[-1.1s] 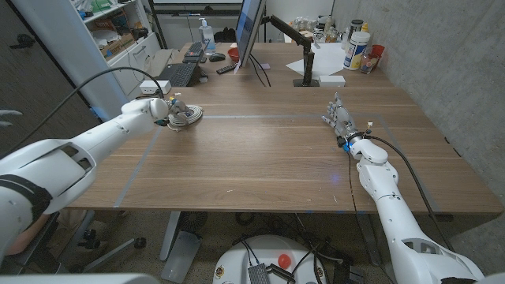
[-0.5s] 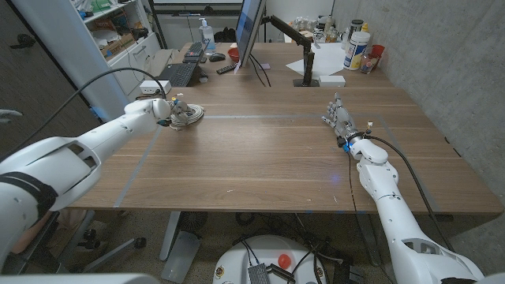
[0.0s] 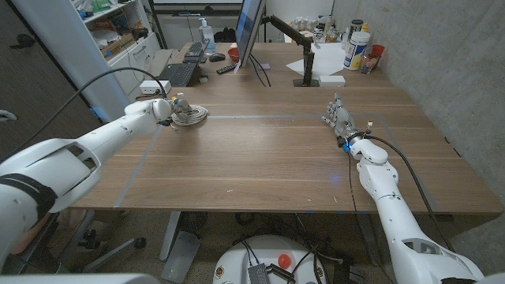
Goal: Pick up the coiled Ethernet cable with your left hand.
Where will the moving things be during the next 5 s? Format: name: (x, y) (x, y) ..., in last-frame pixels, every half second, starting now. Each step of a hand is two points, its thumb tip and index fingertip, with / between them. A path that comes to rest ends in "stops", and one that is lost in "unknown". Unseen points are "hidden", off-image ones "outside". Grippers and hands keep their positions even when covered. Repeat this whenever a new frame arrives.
coiled white Ethernet cable: (189, 115) (189, 115) (188, 115) (187, 116) (186, 116) (186, 113) (185, 111) (184, 107) (183, 103) (182, 100) (182, 97)
left robot hand: (185, 119)/(190, 112) (183, 119)/(189, 113) (182, 119)/(188, 113) (181, 119)/(186, 113) (181, 119)/(185, 114) (180, 118)/(184, 112) (180, 115)/(183, 109) (179, 112)/(183, 106) (178, 109)/(182, 102) (177, 105)/(181, 98) (176, 102)/(180, 95)
gloved human hand: (7, 119)/(17, 118) (6, 119)/(14, 119) (4, 119)/(13, 119) (3, 118)/(11, 118) (2, 118)/(9, 118) (0, 116)/(7, 115) outside outside outside outside outside

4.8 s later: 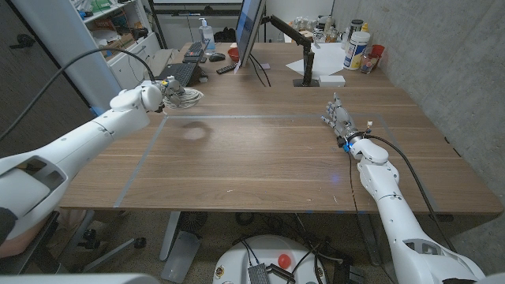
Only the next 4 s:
coiled white Ethernet cable: (182, 98) (182, 95) (181, 91) (180, 87) (179, 83) (178, 80) (178, 78) stops
left robot hand: (177, 103)/(181, 96) (176, 100)/(180, 93) (175, 96)/(179, 89) (175, 92)/(178, 85) (174, 88)/(178, 81) (173, 86)/(177, 78) (173, 83)/(176, 76) stops

